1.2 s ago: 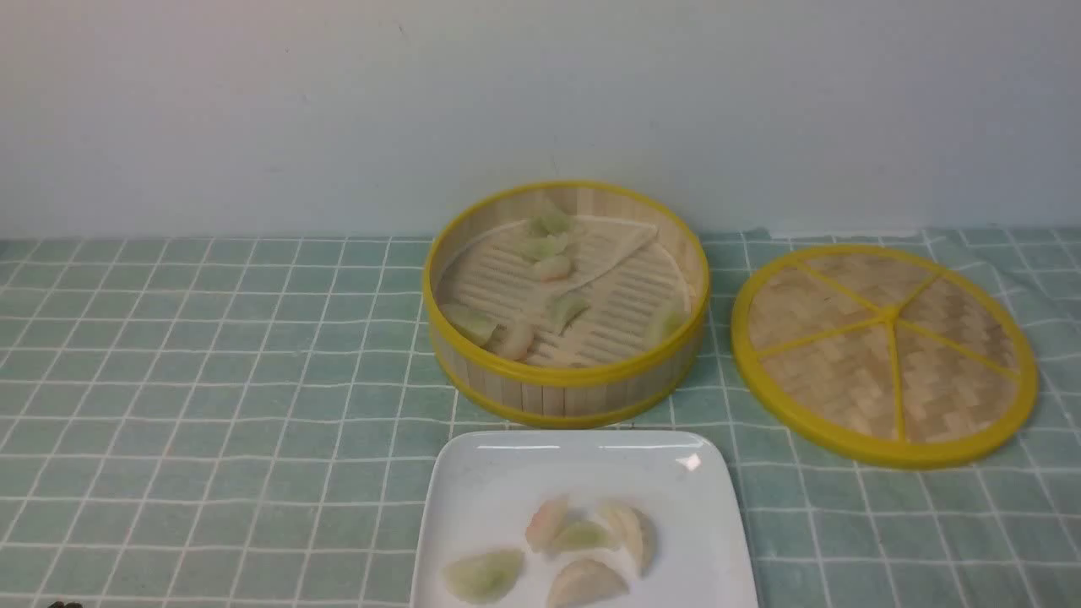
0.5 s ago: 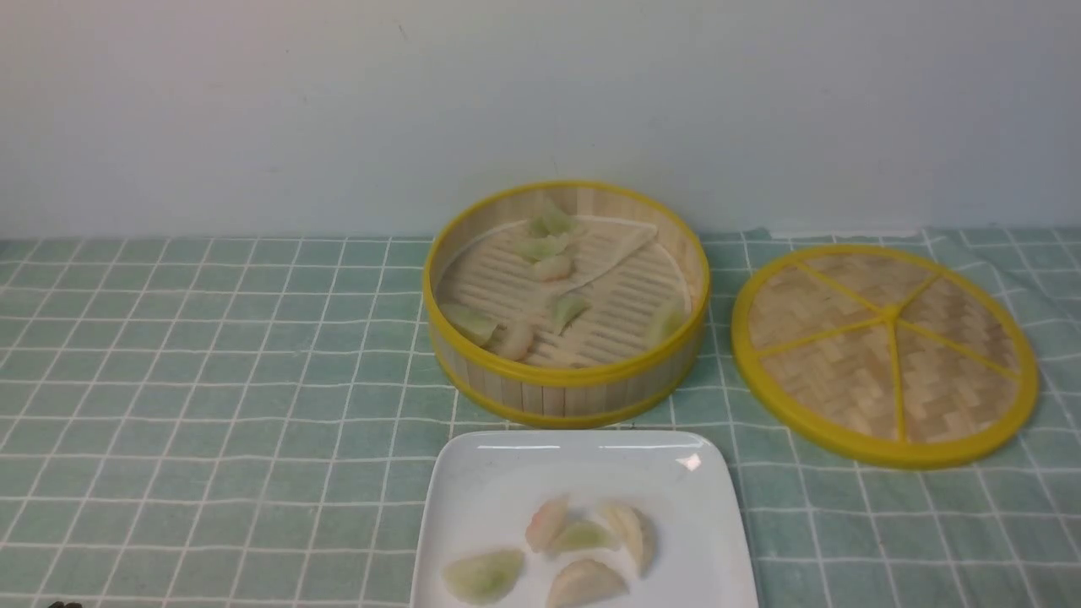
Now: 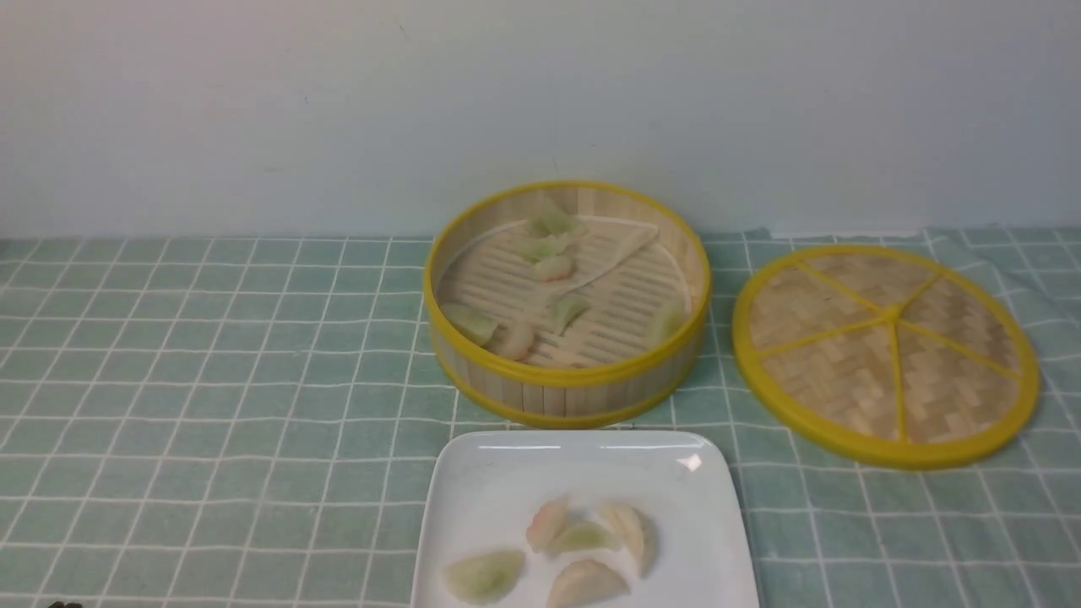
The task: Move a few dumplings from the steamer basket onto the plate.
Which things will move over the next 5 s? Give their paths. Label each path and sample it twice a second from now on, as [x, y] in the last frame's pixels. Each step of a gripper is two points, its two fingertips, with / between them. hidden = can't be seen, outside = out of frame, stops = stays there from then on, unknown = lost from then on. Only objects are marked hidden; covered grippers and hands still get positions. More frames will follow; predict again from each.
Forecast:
pale green dumpling: [667, 321] [667, 321] [667, 321] [667, 321] [661, 316] [646, 304] [638, 334] [658, 471] [672, 490] stops
robot's right gripper: outside outside [916, 124]/[917, 124] [647, 186]/[654, 183] [626, 308]/[677, 286] [622, 333]/[658, 321] [588, 207]/[617, 199] [647, 458]/[671, 440] [569, 385]/[627, 356] [531, 292]/[584, 265] [556, 320]/[588, 308]

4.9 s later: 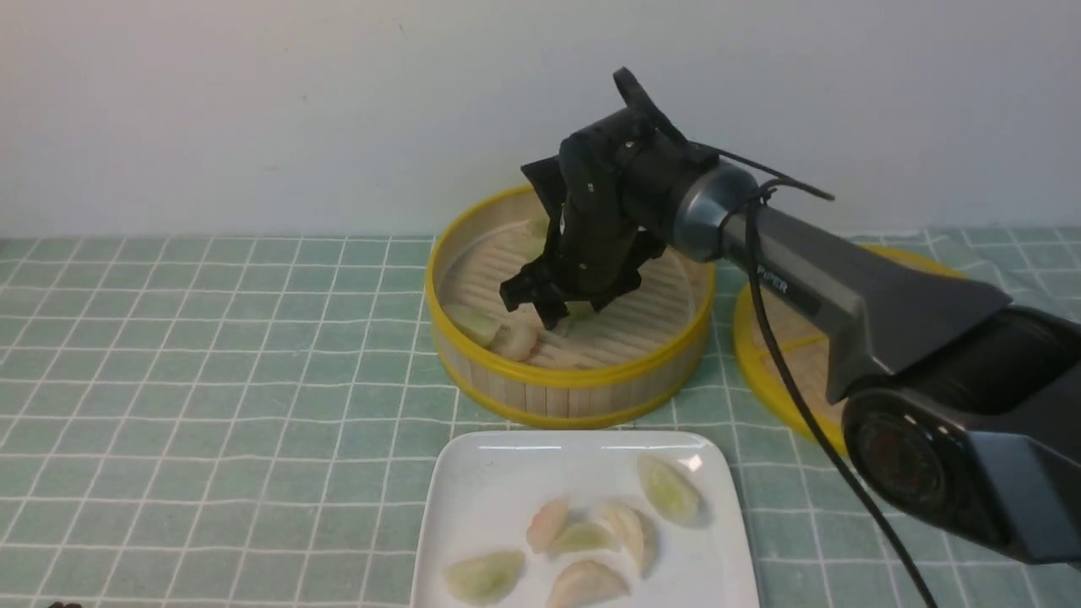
pale green dumpling: [576, 311] [606, 354] [650, 508] [673, 570] [706, 574] stops
robot's right gripper: [547, 321]/[591, 305] [564, 241]/[603, 227] [684, 594]/[722, 566] [634, 556]/[694, 512] [775, 288]/[778, 286] outside outside outside outside outside outside

